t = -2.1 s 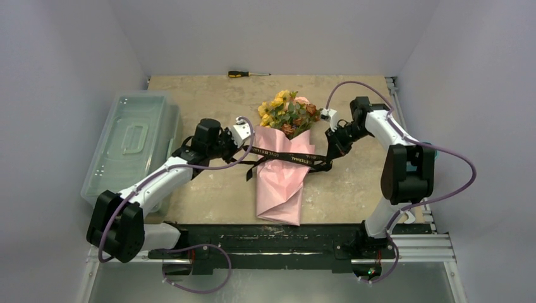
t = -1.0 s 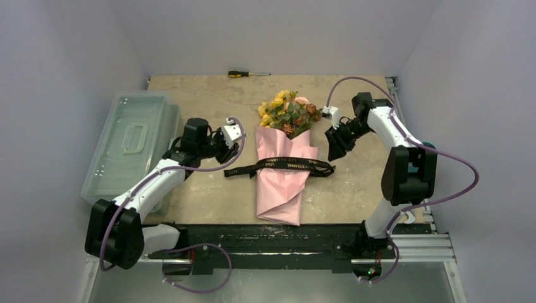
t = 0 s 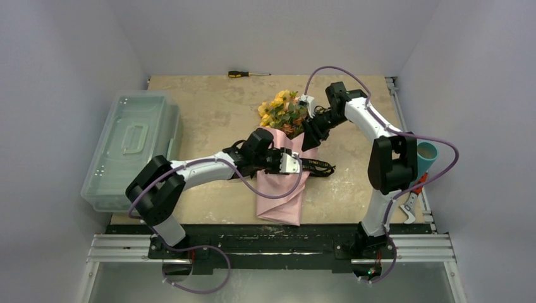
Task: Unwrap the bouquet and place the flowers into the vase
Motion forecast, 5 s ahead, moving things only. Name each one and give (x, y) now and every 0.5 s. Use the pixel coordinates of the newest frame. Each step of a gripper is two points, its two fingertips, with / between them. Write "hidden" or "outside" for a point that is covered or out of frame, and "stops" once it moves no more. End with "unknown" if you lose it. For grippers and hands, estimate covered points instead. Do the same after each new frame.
black ribbon with gold lettering: (283, 167) (283, 166) (280, 165) (270, 161) (263, 163) (262, 161) (261, 160) (264, 155) (271, 157) (278, 161) (278, 161)
robot's left gripper: (289, 160)/(288, 168) (292, 163)/(292, 163) (281, 144)/(281, 145) (247, 122)/(248, 123) (213, 117)/(214, 118) (209, 119)/(220, 122) (211, 119)/(227, 121) (216, 118)/(231, 121) (220, 141)/(229, 153) (222, 164)/(224, 181) (223, 170)/(224, 181)
robot's right gripper: (302, 150)/(306, 145) (301, 149)/(305, 144) (298, 148)/(301, 143) (283, 155)/(286, 149) (275, 156)/(277, 149) (266, 163)/(268, 154) (266, 165)/(268, 158) (274, 149)/(274, 149) (331, 131)/(332, 131) (328, 135)/(338, 127) (291, 145)/(298, 135)

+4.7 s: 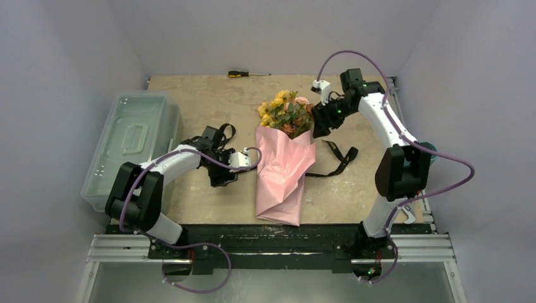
black ribbon with gold lettering: (278, 161) (278, 161) (276, 158) (270, 152) (251, 131) (243, 110) (241, 99) (241, 96) (240, 97) (237, 99) (229, 97)
robot's left gripper: (225, 169)/(226, 185) (224, 174)/(224, 177) (231, 152)/(232, 153) (233, 123)/(233, 124) (232, 86)/(232, 87) (230, 44)/(230, 44) (231, 34)/(232, 35) (232, 30)/(233, 30) (230, 29)/(231, 29) (214, 43)/(214, 43) (212, 33)/(213, 33)
robot's right gripper: (313, 137)/(322, 129) (285, 152)/(292, 142) (287, 160)/(294, 151) (290, 166)/(297, 156) (290, 165)/(297, 155) (286, 149)/(292, 138) (265, 121)/(271, 106) (232, 118)/(236, 102) (230, 109)/(230, 109) (226, 84)/(226, 83) (229, 114)/(234, 98)

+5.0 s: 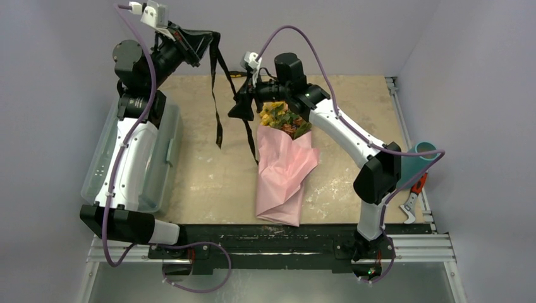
black ribbon with gold lettering: (229, 97) (229, 92) (228, 92) (236, 81) (239, 84) (265, 76) (291, 67) (323, 58) (377, 52) (395, 73) (382, 96)
robot's left gripper: (212, 32)/(213, 32) (206, 23)/(207, 24) (210, 49)/(210, 50) (220, 46)/(220, 46) (234, 32)/(234, 33) (238, 35)/(238, 35) (224, 34)/(239, 41) (217, 44)/(235, 48) (220, 50)/(237, 53) (227, 65)/(245, 71) (246, 94)/(262, 106)
robot's right gripper: (228, 114)/(234, 98) (230, 108)/(230, 108) (227, 73)/(227, 72) (237, 29)/(237, 28) (228, 66)/(231, 57) (226, 80)/(227, 72) (243, 46)/(243, 46) outside outside outside (389, 58)/(390, 58)

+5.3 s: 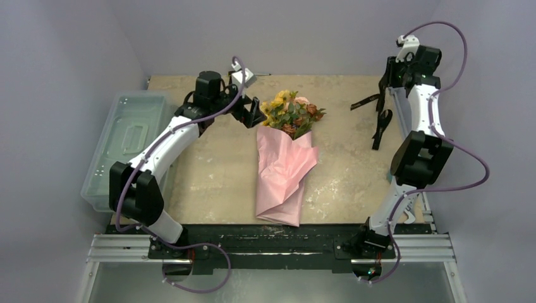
pink and purple wrapping paper: (283, 174) (283, 174) (283, 174) (279, 176) (275, 177) (270, 177) (266, 175) (265, 170) (260, 154) (255, 136) (254, 133)
bunch of yellow and orange flowers: (289, 120) (289, 120) (289, 120) (289, 120) (288, 120) (288, 120) (287, 121) (285, 119) (286, 110) (288, 99) (292, 98)
robot's left gripper: (252, 102)/(267, 117) (278, 132)/(286, 154) (312, 150)/(318, 175) (307, 158)/(307, 160) (278, 148)/(279, 149) (240, 146)/(241, 147) (224, 146)/(225, 146) (219, 142)/(220, 142) (216, 123)/(216, 123) (207, 109)/(208, 110) (201, 114)/(201, 114)
robot's right gripper: (383, 79)/(392, 78) (370, 81)/(387, 79) (333, 114)/(345, 112) (322, 132)/(333, 133) (300, 145)/(310, 146) (300, 147)/(306, 148) (297, 148)/(307, 149) (300, 147)/(300, 147) (299, 134)/(299, 134) (297, 124)/(297, 124) (300, 122)/(301, 122)

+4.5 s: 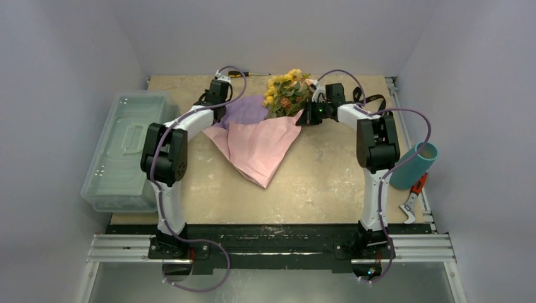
robot's left gripper: (208, 110)/(208, 110) (201, 113)/(201, 113) (200, 102)/(215, 107) (202, 84)/(225, 90) (219, 106)/(237, 111) (221, 110)/(239, 114) (223, 115)/(240, 117) (227, 118)/(242, 118) (234, 120)/(248, 121) (226, 118)/(241, 120) (240, 124)/(241, 124)
robot's right gripper: (297, 124)/(297, 124) (300, 122)/(301, 122) (294, 120)/(303, 120) (295, 110)/(308, 110) (299, 112)/(313, 109) (305, 111)/(320, 105) (310, 114)/(327, 106) (310, 114)/(327, 106) (308, 108)/(325, 101) stops

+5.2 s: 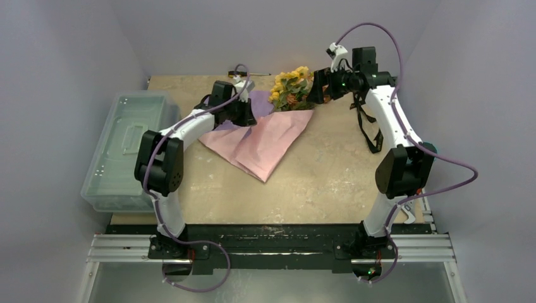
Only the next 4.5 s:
pink and purple wrapping paper: (255, 131) (256, 133) (262, 136) (267, 140) (273, 145) (273, 145) (272, 145) (270, 145) (268, 145) (267, 148)
robot's left gripper: (256, 123)/(257, 123) (309, 146)/(309, 147) (315, 173)/(315, 174) (325, 164)/(329, 183) (280, 106)/(290, 127) (236, 90)/(253, 104) (227, 85)/(245, 96) (217, 82)/(237, 88) (218, 105)/(236, 109) (223, 124)/(235, 128)
robot's right gripper: (307, 99)/(324, 93) (313, 99)/(330, 93) (314, 110)/(330, 103) (311, 120)/(324, 114) (294, 121)/(305, 117) (278, 136)/(288, 134) (269, 145)/(276, 142) (255, 164)/(257, 152) (251, 192)/(247, 172) (246, 197)/(240, 174)

